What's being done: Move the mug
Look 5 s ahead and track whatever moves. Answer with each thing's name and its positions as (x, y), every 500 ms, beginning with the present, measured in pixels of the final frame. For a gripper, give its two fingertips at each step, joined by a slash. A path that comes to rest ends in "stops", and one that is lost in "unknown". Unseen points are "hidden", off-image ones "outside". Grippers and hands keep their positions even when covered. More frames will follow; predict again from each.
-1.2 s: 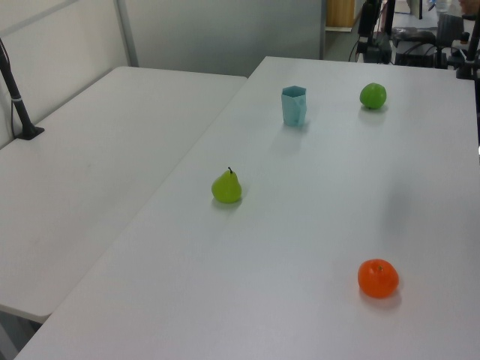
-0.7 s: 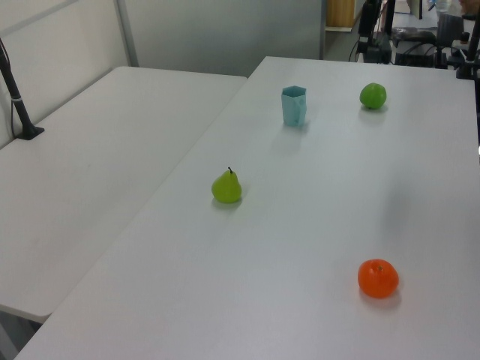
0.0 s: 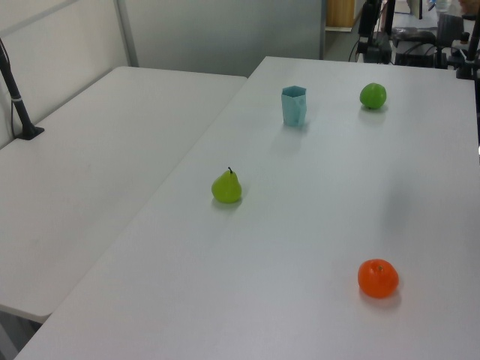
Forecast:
light blue hexagonal mug: (294, 106) (294, 106) (294, 106) (294, 106) (294, 106) (294, 106) (294, 106) (294, 106) (295, 104) (296, 102) (294, 96)
gripper: (367, 42)/(362, 53) (367, 46)/(362, 56) (356, 50)/(336, 58) (331, 70)/(306, 71) (319, 92)/(297, 92) (317, 106)/(297, 107) (316, 112)/(297, 113) (310, 116)/(295, 117) (305, 118)/(295, 119) (303, 118)/(297, 119) (301, 112)/(294, 113)

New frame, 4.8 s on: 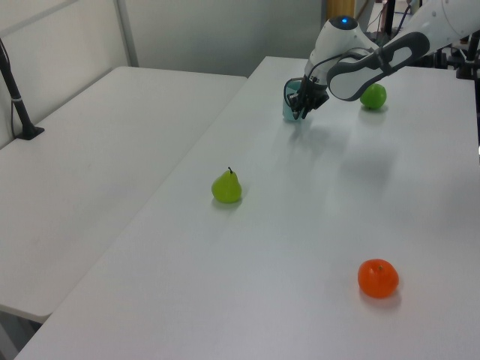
light blue hexagonal mug: (295, 101) (292, 85) (296, 66) (320, 78) (346, 113) (353, 137) (355, 148) (360, 151) stops
gripper: (302, 116)/(296, 117) (298, 100)/(292, 101) (307, 77)/(301, 78) (345, 86)/(342, 89) (377, 116)/(377, 121) (376, 143)/(376, 148) (374, 153)/(374, 158) (380, 151)/(381, 164) (387, 132)/(388, 149) (386, 75)/(383, 88) (392, 40)/(379, 51)

